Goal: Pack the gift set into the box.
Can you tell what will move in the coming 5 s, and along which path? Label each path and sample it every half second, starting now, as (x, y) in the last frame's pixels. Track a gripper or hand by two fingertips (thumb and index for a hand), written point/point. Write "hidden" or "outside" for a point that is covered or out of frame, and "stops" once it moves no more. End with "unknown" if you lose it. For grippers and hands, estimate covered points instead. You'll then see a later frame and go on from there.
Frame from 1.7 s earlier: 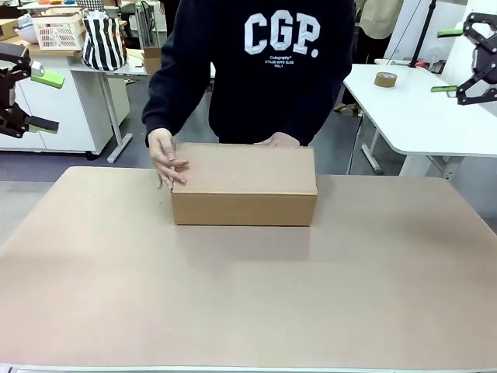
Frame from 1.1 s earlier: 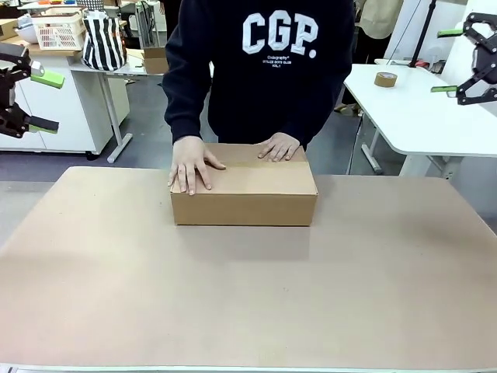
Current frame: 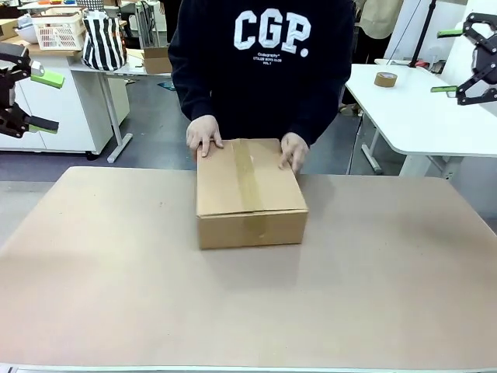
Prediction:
brown cardboard box: (250, 195) (242, 203) (240, 224) (240, 228) stops
hand on the left: (222, 147)/(204, 155) (220, 157)/(198, 163) (218, 174)/(192, 180) (217, 178)/(191, 184) stops
hand on the right: (280, 167)/(294, 173) (276, 159)/(292, 167) (277, 172)/(295, 182) (279, 176)/(296, 186) stops
robot's left gripper: (62, 85)/(57, 126) (62, 85)/(57, 126) (62, 85)/(57, 126) (62, 85)/(57, 126) (62, 85)/(57, 126) (62, 85)/(57, 126) (63, 85)/(58, 126) (162, 115)/(143, 122) (203, 115)/(191, 106) (201, 127)/(193, 122) (171, 202)/(191, 189)
robot's right gripper: (431, 88)/(436, 38) (431, 88)/(436, 38) (431, 88)/(436, 38) (431, 88)/(436, 38) (431, 88)/(436, 38) (431, 88)/(436, 38) (430, 89)/(435, 38) (350, 80)/(342, 36) (308, 113)/(296, 97) (315, 118)/(305, 105) (296, 132)/(290, 133)

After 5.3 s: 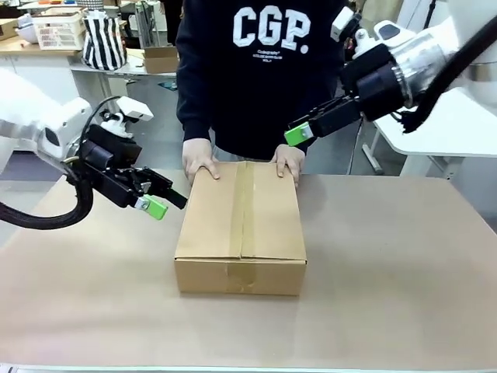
robot's left gripper: (164, 216)/(185, 205) (169, 215)/(190, 201) (203, 247)/(212, 222) (213, 231)/(215, 209) (217, 235)/(221, 212) (218, 234)/(222, 210) (217, 237)/(222, 211) (217, 241)/(223, 214) stops
robot's right gripper: (296, 132)/(290, 133) (290, 132)/(286, 139) (294, 132)/(288, 135) (293, 180)/(290, 200) (275, 199)/(267, 221) (266, 208)/(259, 231) (266, 211)/(266, 233) (273, 213)/(272, 238) stops

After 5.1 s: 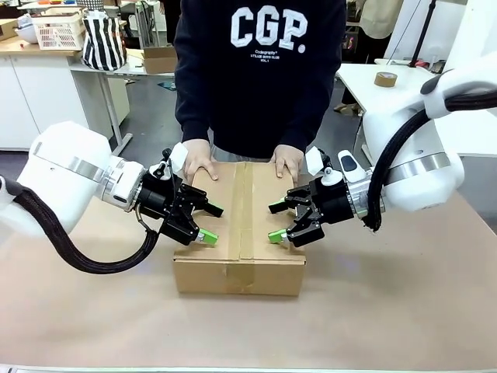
brown packing tape roll: (385, 79) (385, 79) (385, 79) (385, 79) (384, 79) (362, 81) (287, 92) (289, 101) (281, 109) (272, 116) (271, 118)
hand on the left: (216, 179)/(190, 184) (238, 176)/(222, 183) (261, 173)/(254, 182) (308, 163)/(303, 174) (302, 161)/(297, 170) (282, 142)/(280, 147) (275, 86)/(284, 75) (276, 91)/(288, 80) (267, 96)/(276, 88) (255, 101)/(259, 96) (253, 101)/(256, 100)
hand on the right: (280, 176)/(296, 185) (302, 148)/(313, 155) (325, 120)/(330, 124) (366, 80)/(373, 78) (379, 80)/(388, 75) (358, 71)/(366, 71) (288, 74)/(294, 90) (290, 84)/(298, 102) (276, 90)/(285, 107) (259, 94)/(269, 109) (256, 95)/(266, 110)

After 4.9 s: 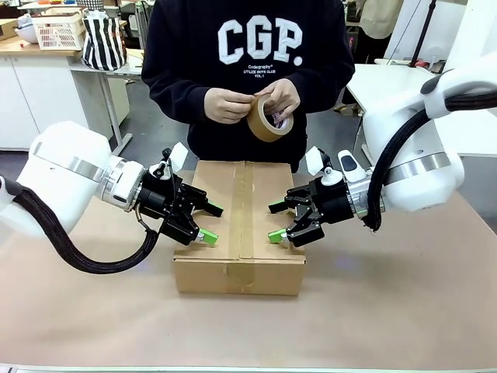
brown packing tape roll: (270, 118) (273, 119) (269, 120) (257, 122) (250, 126) (244, 135) (245, 142) (245, 149) stops
hand on the left: (252, 102)/(256, 98) (256, 98)/(259, 109) (253, 103)/(254, 104) (252, 102)/(250, 104) (247, 127)/(247, 134) (240, 214)/(236, 227) (243, 245)/(239, 257) (246, 276)/(242, 287) (245, 277)/(244, 295) (259, 252)/(251, 288) (262, 232)/(251, 263)
hand on the right: (256, 95)/(266, 110) (257, 97)/(268, 108) (256, 97)/(268, 108) (253, 98)/(263, 111) (246, 102)/(260, 116) (243, 113)/(256, 127) (243, 121)/(257, 134) (243, 130)/(257, 141) stops

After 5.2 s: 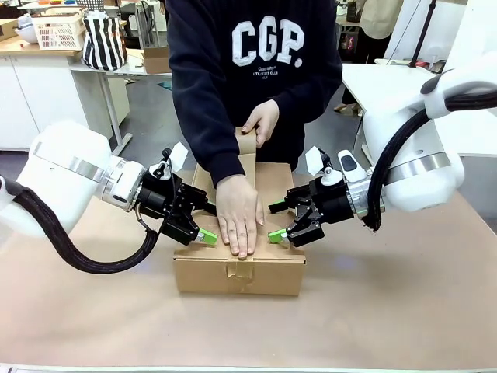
brown packing tape roll: (245, 148) (246, 144) (246, 141) (246, 142) (246, 148) (246, 154) (252, 157) (279, 155) (302, 153) hidden hidden
hand on the left: (262, 225)/(251, 253) (263, 212)/(251, 239) (263, 200)/(251, 224) (260, 184)/(250, 208) (258, 172)/(250, 195) (255, 165)/(251, 184) (250, 161)/(251, 174) (245, 162)/(252, 173) (245, 162)/(252, 173) outside outside
hand on the right: (244, 130)/(258, 141) (245, 126)/(258, 137) (245, 124)/(258, 134) (245, 127)/(257, 137) (246, 134)/(258, 144) (246, 142)/(257, 152) (249, 145)/(262, 154) (274, 141)/(289, 150) (297, 140)/(311, 148) outside outside

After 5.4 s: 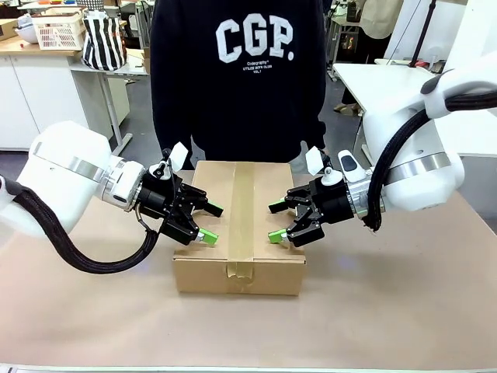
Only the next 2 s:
robot's left gripper: (217, 241)/(223, 214) (217, 240)/(223, 213) (199, 186)/(216, 181) (145, 122)/(167, 156) (124, 130)/(139, 168)
robot's right gripper: (270, 212)/(269, 238) (267, 211)/(267, 236) (283, 184)/(288, 181) (321, 176)/(328, 144) (343, 168)/(356, 136)

